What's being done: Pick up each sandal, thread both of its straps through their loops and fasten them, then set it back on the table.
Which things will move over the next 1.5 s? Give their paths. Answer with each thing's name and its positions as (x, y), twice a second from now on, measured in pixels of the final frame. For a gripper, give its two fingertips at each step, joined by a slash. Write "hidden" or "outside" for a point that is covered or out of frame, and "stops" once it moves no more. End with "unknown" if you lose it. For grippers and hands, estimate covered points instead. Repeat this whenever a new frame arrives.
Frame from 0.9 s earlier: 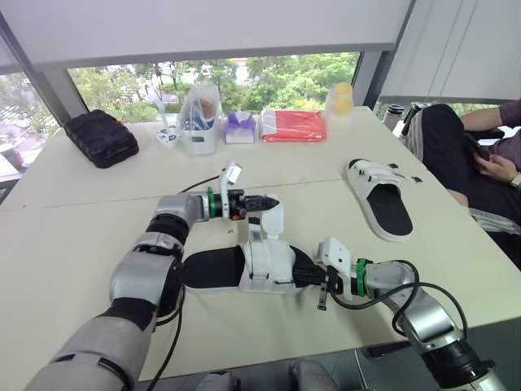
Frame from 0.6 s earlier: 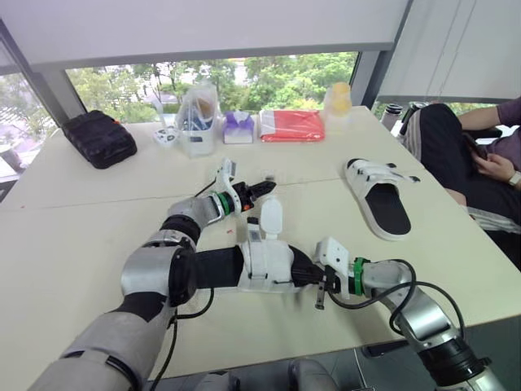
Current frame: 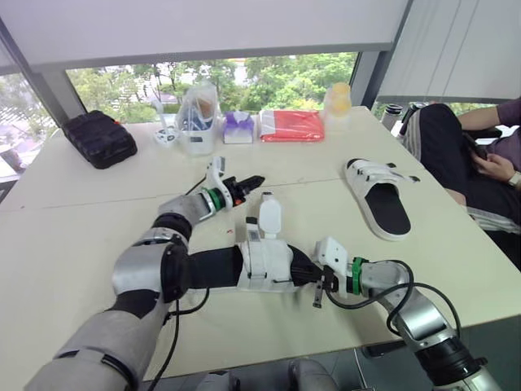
left gripper: (265, 178)/(263, 181) (261, 193)/(260, 195) (282, 200)/(279, 202) (274, 191)/(270, 195)

